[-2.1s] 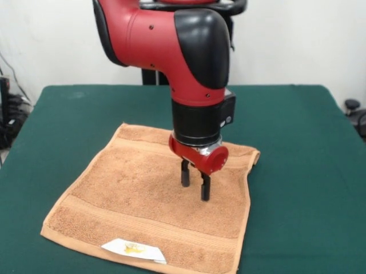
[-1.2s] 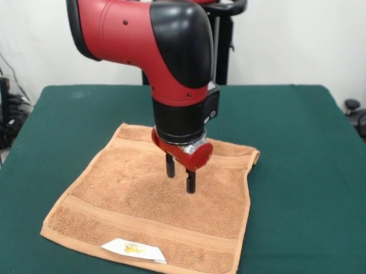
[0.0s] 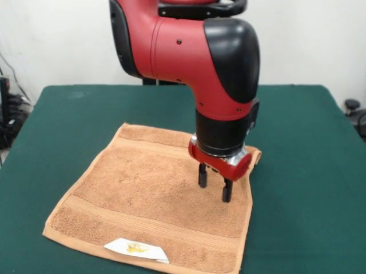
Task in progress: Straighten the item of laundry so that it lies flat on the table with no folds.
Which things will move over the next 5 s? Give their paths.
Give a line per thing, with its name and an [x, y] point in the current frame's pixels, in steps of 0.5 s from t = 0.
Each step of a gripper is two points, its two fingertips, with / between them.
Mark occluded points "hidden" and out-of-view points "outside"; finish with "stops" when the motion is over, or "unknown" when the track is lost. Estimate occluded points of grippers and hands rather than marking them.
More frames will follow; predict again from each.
orange towel: [165, 197] [165, 197] [165, 199] [166, 201] [167, 204] [171, 215] [175, 227] [177, 232] stops
gripper: [224, 201]/[207, 190] [224, 202]/[208, 190] [224, 206]/[207, 194] [225, 209]/[208, 196] [226, 214]/[209, 200] [229, 232]/[211, 217] [235, 250]/[216, 234] [237, 258]/[217, 242] [237, 258]/[217, 243] [237, 257]/[218, 241] [239, 254]/[221, 239]

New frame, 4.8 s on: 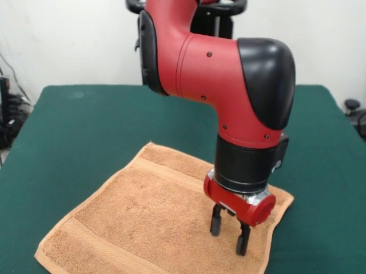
orange towel: [177, 232] [177, 232] [177, 232] [177, 232] [177, 232] [180, 233] [187, 238] [199, 246] stops
gripper: [238, 255]/[219, 240] [239, 251]/[221, 236] [251, 245]/[233, 231] [254, 243]/[235, 229] [257, 241]/[238, 228] [261, 244]/[241, 231] [268, 255]/[247, 242] [286, 273]/[262, 259] [287, 266]/[263, 253] [274, 236]/[254, 224] [256, 226]/[237, 214]

